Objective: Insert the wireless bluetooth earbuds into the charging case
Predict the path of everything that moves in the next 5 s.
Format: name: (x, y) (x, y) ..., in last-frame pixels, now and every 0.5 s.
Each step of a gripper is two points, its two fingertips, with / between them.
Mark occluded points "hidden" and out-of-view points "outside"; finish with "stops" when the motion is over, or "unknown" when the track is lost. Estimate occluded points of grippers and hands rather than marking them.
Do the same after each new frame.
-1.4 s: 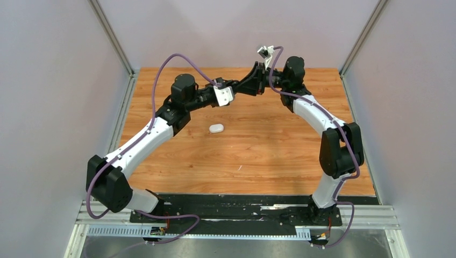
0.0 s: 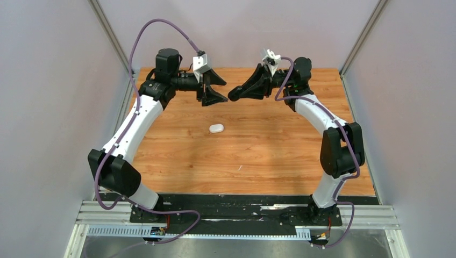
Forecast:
black charging case: (234, 94) (233, 94) (232, 94) (231, 93) (230, 93) (227, 95) stops
robot's left gripper: (227, 84)/(228, 99) (230, 82)/(233, 97) (228, 79)/(232, 93) (223, 73)/(229, 89) (221, 72)/(224, 84) (229, 85)/(231, 92) (223, 79)/(229, 102) (223, 77)/(229, 100) (221, 73)/(229, 95) stops
robot's right gripper: (239, 95)/(238, 91) (236, 97)/(235, 92) (236, 97)/(235, 92) (235, 98)/(234, 93) (235, 97)/(234, 93) (230, 99)/(229, 94) stops

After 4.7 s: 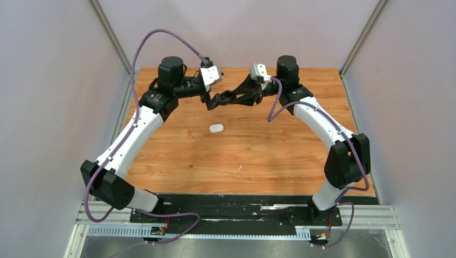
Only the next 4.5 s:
black charging case: (227, 98) (227, 97) (227, 96) (227, 96) (227, 94) (227, 95) (230, 90) (236, 107) (241, 126) (243, 126)
robot's left gripper: (224, 75)/(231, 98) (222, 74)/(230, 96) (222, 74)/(230, 95) (222, 74)/(230, 95) (223, 72)/(231, 92) (224, 72)/(231, 95) (217, 72)/(226, 93) (195, 92)/(211, 102) (190, 103)/(206, 111) (184, 99)/(201, 105)
robot's right gripper: (229, 102)/(228, 97) (229, 101)/(228, 96) (229, 101)/(228, 95) (230, 100)/(229, 95) (230, 99)/(229, 93) (231, 98)/(230, 93) (233, 90)/(233, 86) (243, 114)/(245, 115) (239, 124)/(244, 127) (262, 100)/(273, 106)

